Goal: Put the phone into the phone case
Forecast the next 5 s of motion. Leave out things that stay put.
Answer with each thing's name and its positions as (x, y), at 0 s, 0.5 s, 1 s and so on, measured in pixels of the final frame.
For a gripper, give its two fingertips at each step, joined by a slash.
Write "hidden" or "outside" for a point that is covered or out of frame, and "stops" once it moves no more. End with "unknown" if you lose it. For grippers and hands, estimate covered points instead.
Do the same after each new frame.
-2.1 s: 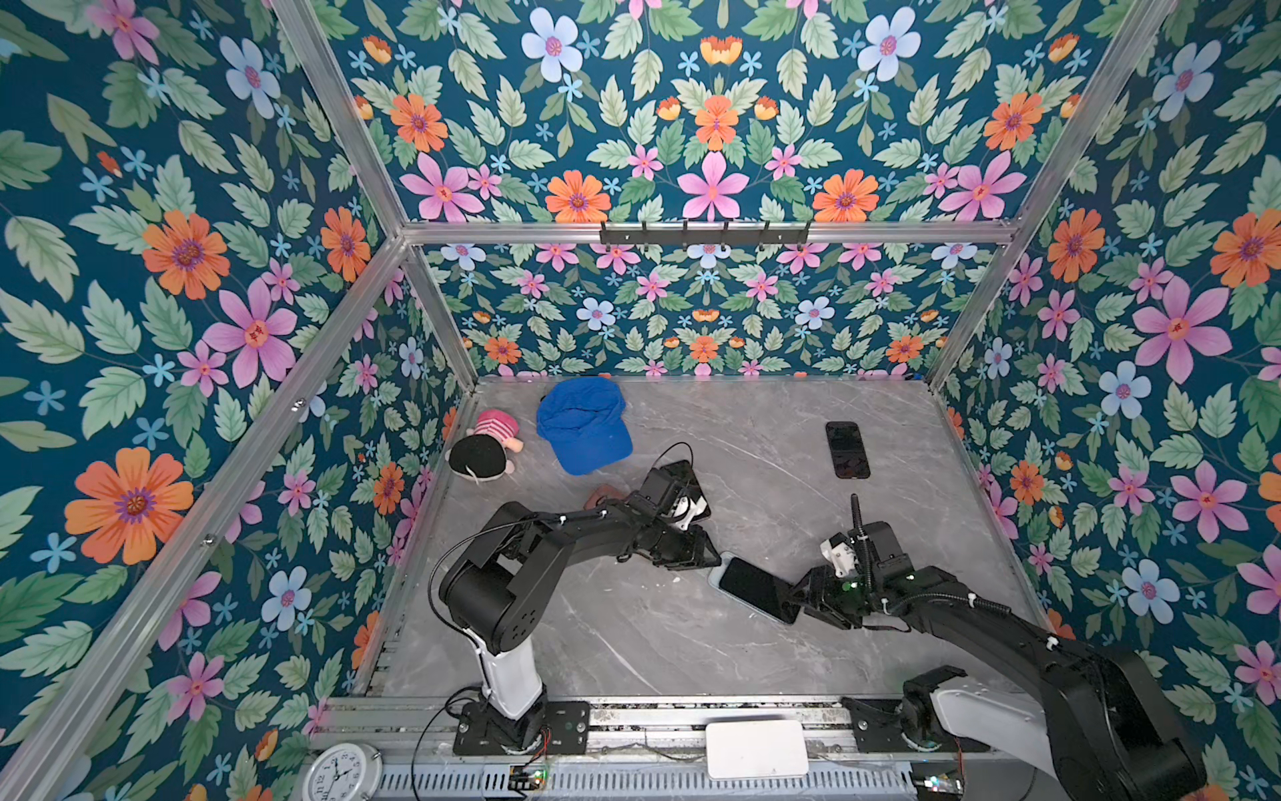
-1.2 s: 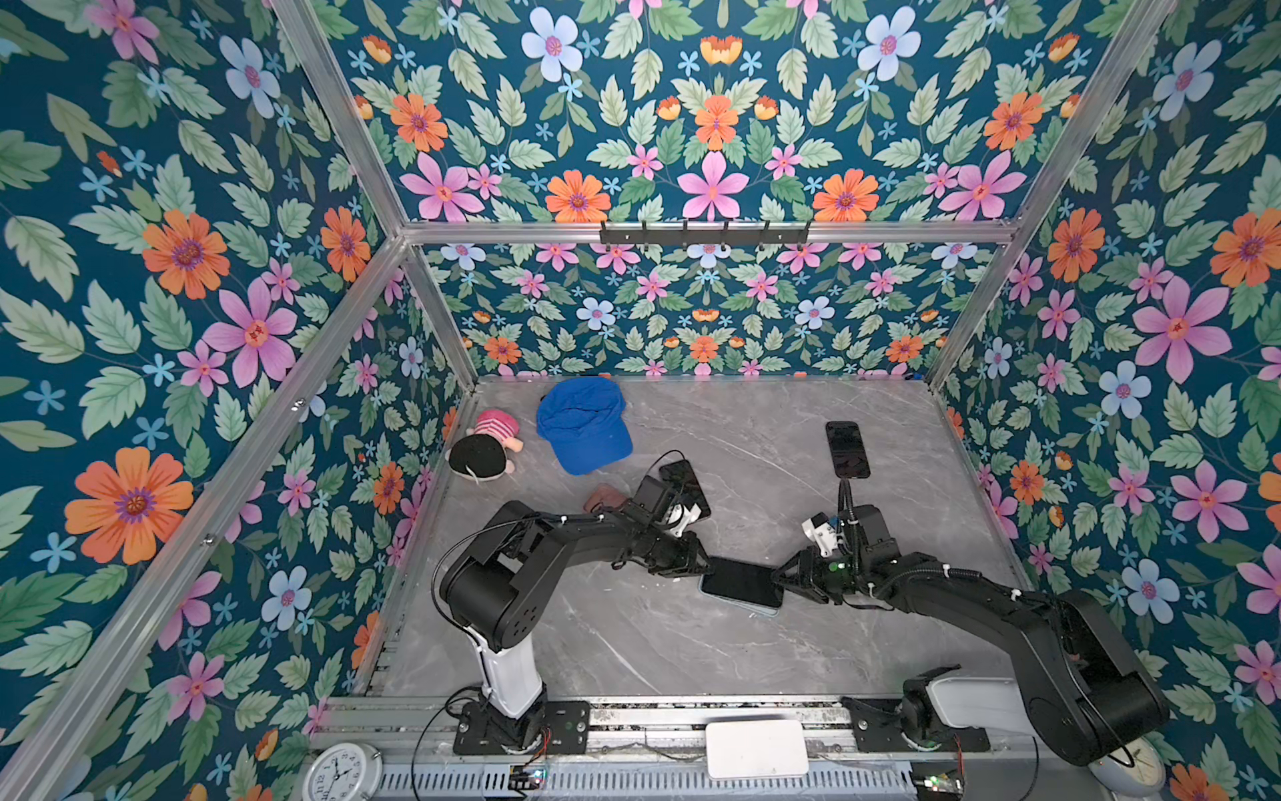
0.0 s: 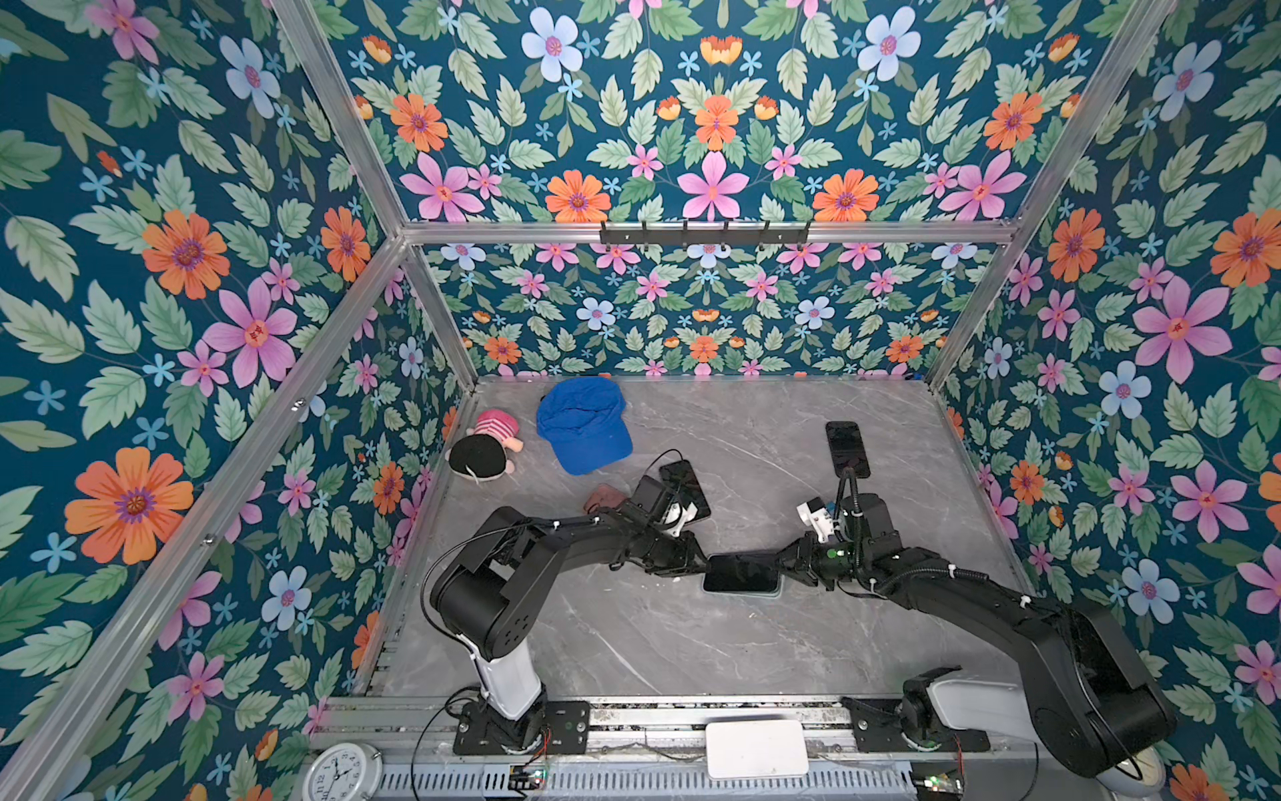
black phone: (743, 573) (738, 563) (722, 552) (709, 554) (706, 557) (705, 555) (711, 545) stops
light blue phone case: (743, 575) (738, 565) (722, 555) stops
robot's left gripper: (700, 570)/(709, 569) (694, 563)/(703, 562) (676, 562)/(685, 560) (668, 574)/(676, 572) (669, 578)/(676, 577) (670, 583)/(677, 582) (668, 588)/(675, 587) (668, 576)/(676, 575) (662, 558)/(678, 552) stops
robot's right gripper: (767, 562)/(768, 564) (765, 558)/(766, 559) (738, 533)/(739, 534) (731, 540)/(732, 541) (727, 540)/(728, 541) (727, 535)/(728, 537) (730, 525)/(731, 527) (740, 522)/(741, 523) (745, 531)/(746, 533) stops

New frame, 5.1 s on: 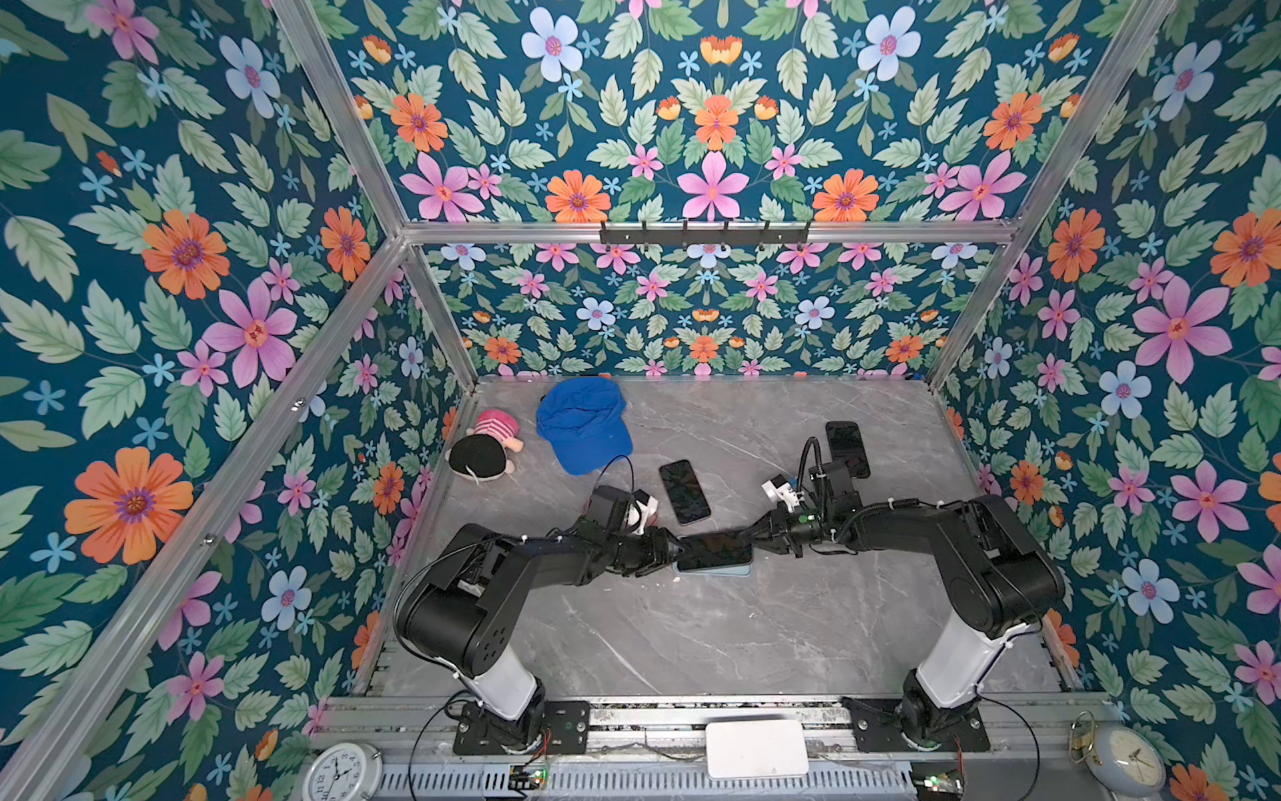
robot's right gripper: (740, 538)/(741, 540) (736, 541)/(737, 542) (738, 545)/(740, 548) (738, 546)/(750, 554) (752, 561)/(769, 565) (753, 570)/(763, 573) (751, 572)/(755, 574) (750, 577)/(754, 578) (750, 578)/(752, 579) (748, 580)/(749, 581) (738, 577)/(744, 579)

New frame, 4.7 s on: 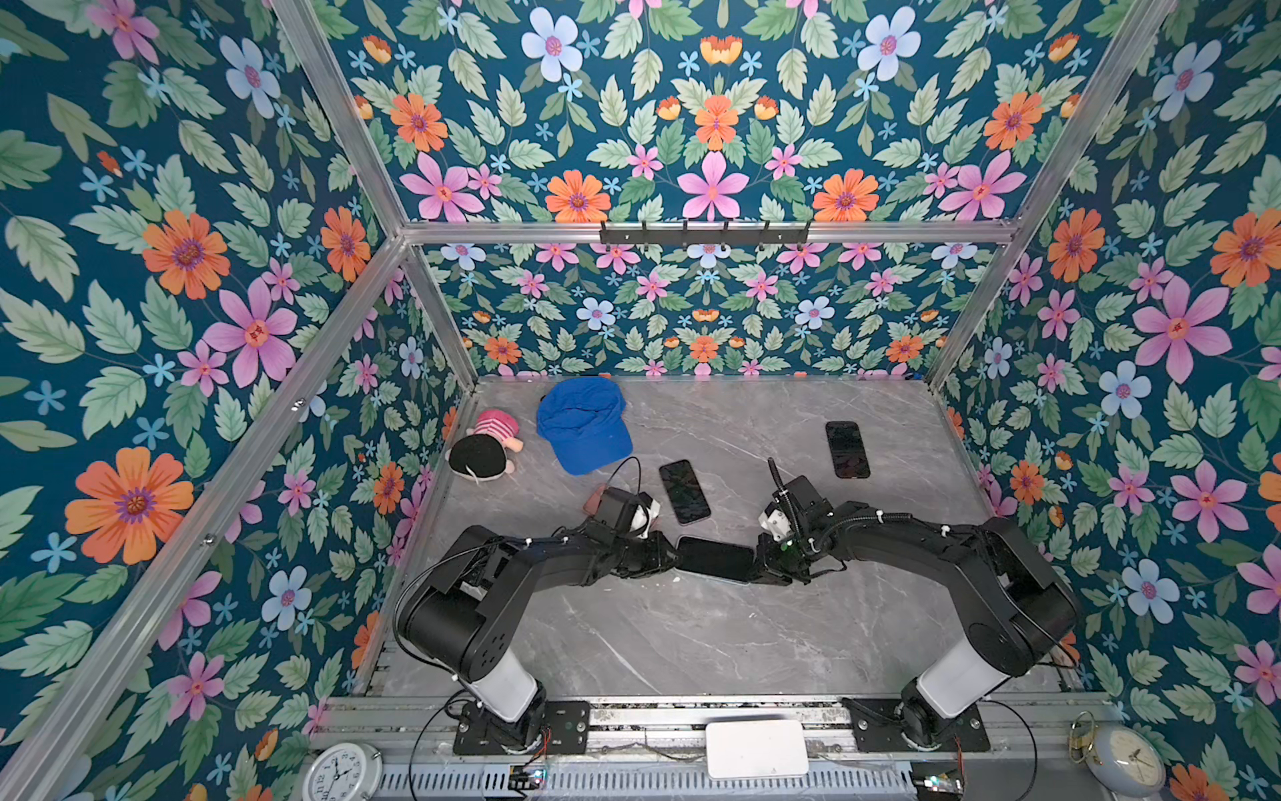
black phone: (717, 559) (727, 555) (728, 557) (734, 563) (742, 566) stops
light blue phone case: (717, 561) (727, 557) (728, 559) (734, 565) (742, 568) stops
robot's left gripper: (678, 565)/(686, 562) (663, 568)/(677, 563) (683, 586)/(699, 582) (700, 576)/(712, 572) (723, 552)/(732, 549) (714, 562)/(722, 559) (723, 588)/(729, 586) (723, 594)/(729, 592) (728, 596)/(728, 596) (727, 598)/(727, 598) (717, 593)/(722, 592)
robot's right gripper: (745, 582)/(747, 582) (743, 564)/(755, 567) (724, 522)/(746, 521) (733, 553)/(752, 552) (747, 576)/(765, 578) (752, 573)/(772, 580) (751, 585)/(770, 593) (750, 588)/(769, 596) stops

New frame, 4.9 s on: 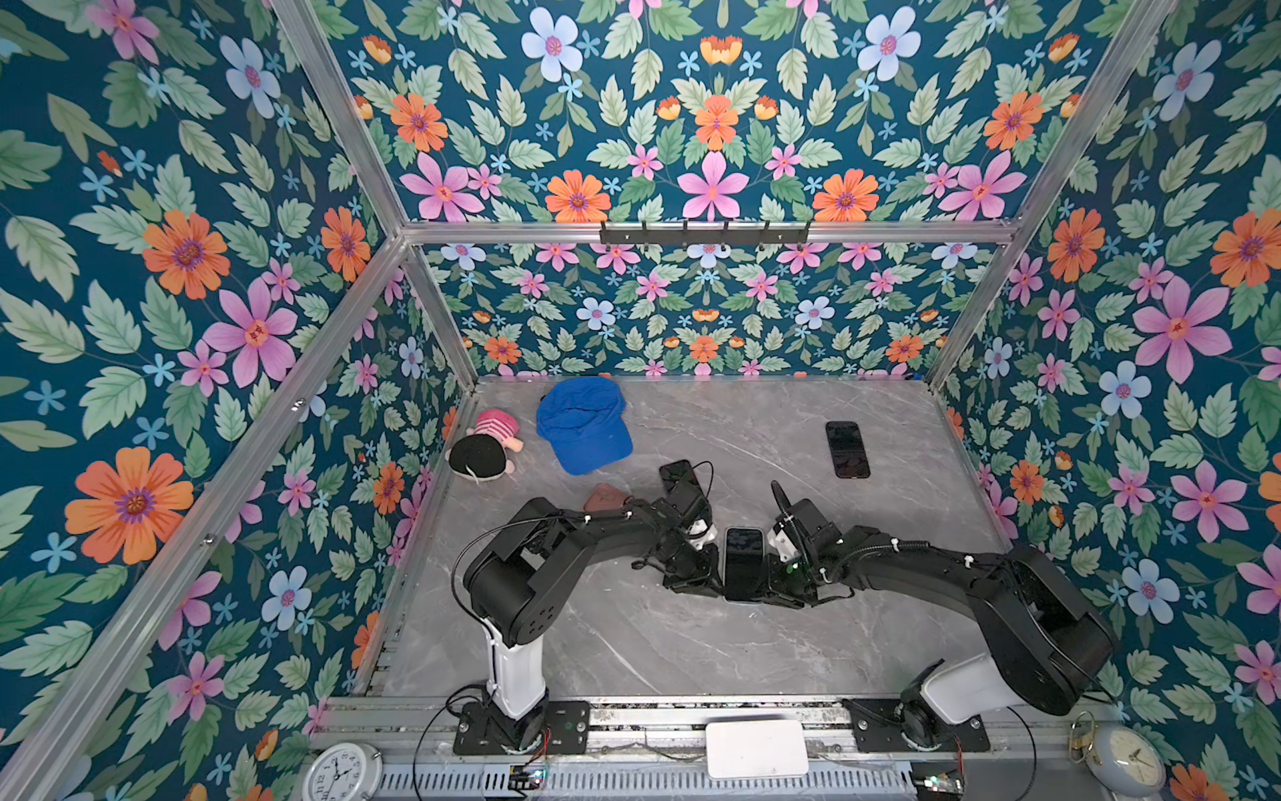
robot's left gripper: (718, 594)/(723, 593) (717, 596)/(726, 593) (722, 594)/(731, 590) (723, 596)/(731, 592) (724, 596)/(731, 592) (720, 592)/(732, 588) (721, 598)/(732, 594) (725, 598)/(731, 596) (726, 599)/(730, 598) (720, 591)/(728, 590) (675, 562)/(706, 556)
robot's right gripper: (750, 596)/(762, 600) (755, 592)/(766, 596) (754, 596)/(761, 598) (755, 598)/(758, 599) (758, 601)/(758, 601) (757, 593)/(764, 595) (755, 598)/(769, 602) (751, 598)/(764, 601) (758, 600)/(762, 601) (749, 586)/(772, 592) (735, 565)/(780, 576)

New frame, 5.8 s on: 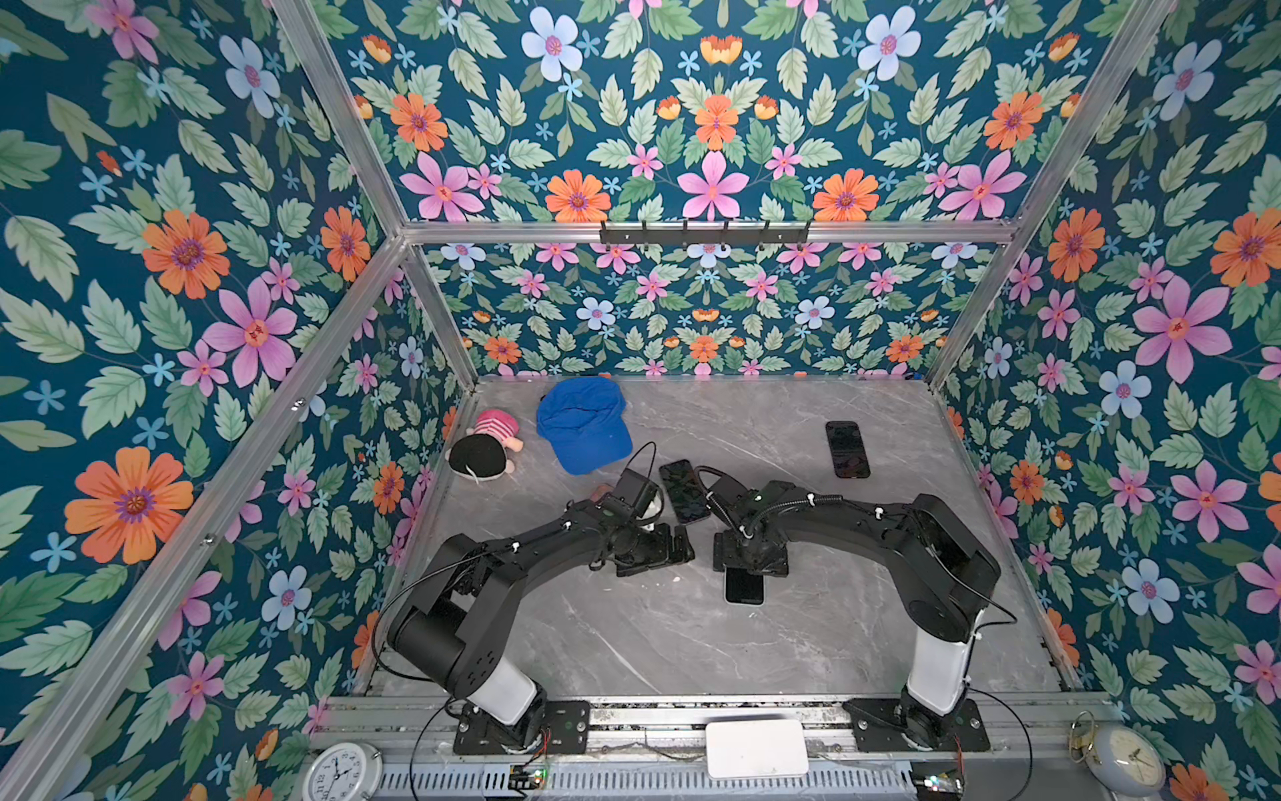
black phone: (745, 567) (747, 569) (777, 537) (799, 479) (802, 457) stops
light blue phone case: (745, 569) (747, 571) (777, 539) (799, 481) (802, 459) stops
robot's left gripper: (650, 567)/(692, 557) (649, 567)/(690, 557) (659, 552)/(698, 542) (667, 538)/(705, 529) (668, 537)/(705, 529) (669, 539)/(705, 530) (668, 540)/(705, 530) (667, 539)/(703, 529) (652, 536)/(689, 524) (605, 539)/(640, 521) (596, 529)/(620, 515)
robot's right gripper: (724, 568)/(766, 571) (731, 568)/(765, 571) (760, 534)/(794, 538) (788, 466)/(819, 468) (788, 451)/(817, 451) (785, 457)/(814, 457) (785, 455)/(814, 455) (779, 451)/(819, 451) (763, 464)/(805, 460) (689, 496)/(724, 488) (675, 507)/(712, 497)

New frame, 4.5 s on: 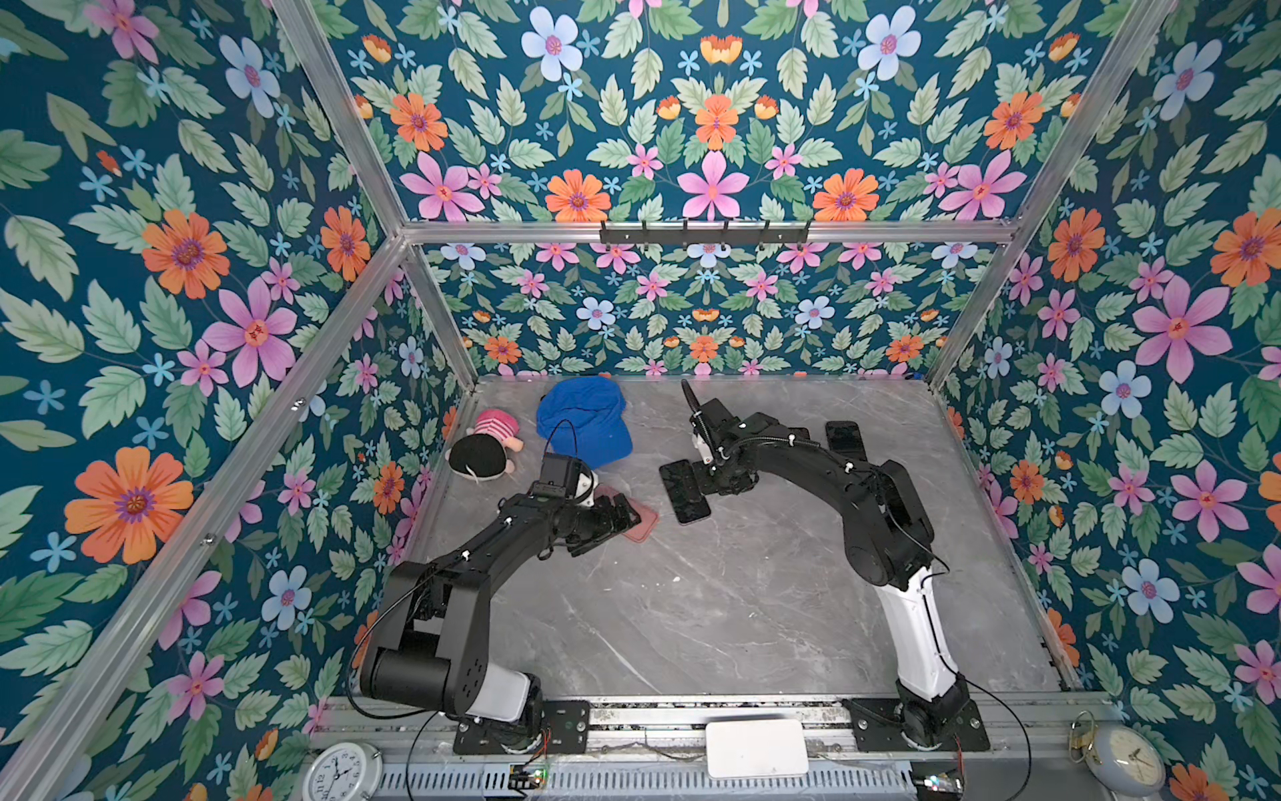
black phone: (685, 491) (685, 491) (685, 491) (685, 492) (685, 493) (693, 501) (709, 518) stops
pink phone case: (622, 513) (622, 513) (625, 512) (629, 510) (633, 509) (647, 510) stops
robot's left gripper: (605, 539)/(640, 521) (596, 529)/(620, 515) (596, 524)/(614, 514) (600, 518)/(617, 509) (607, 516)/(623, 508) (624, 515)/(639, 509) (624, 519)/(639, 513) (625, 517)/(642, 511) (630, 518)/(649, 510) (638, 516)/(662, 502) (660, 510)/(677, 497)
robot's right gripper: (689, 496)/(724, 488) (675, 507)/(712, 497) (675, 507)/(707, 498) (671, 506)/(704, 496) (675, 506)/(704, 496) (683, 512)/(711, 502) (699, 530)/(728, 520) stops

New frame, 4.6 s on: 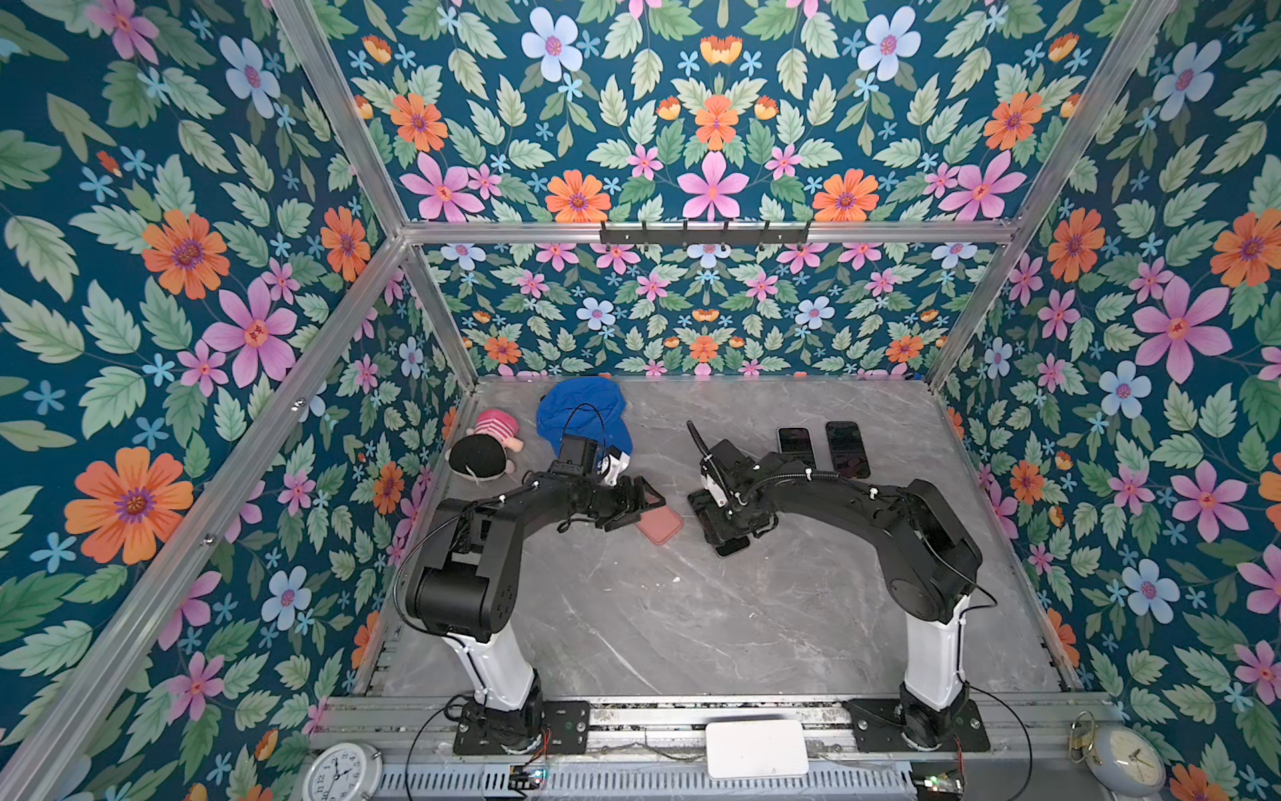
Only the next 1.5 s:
robot's left gripper: (642, 515)/(664, 502) (664, 508)/(678, 496) (677, 502)/(683, 495) (680, 499)/(682, 496)

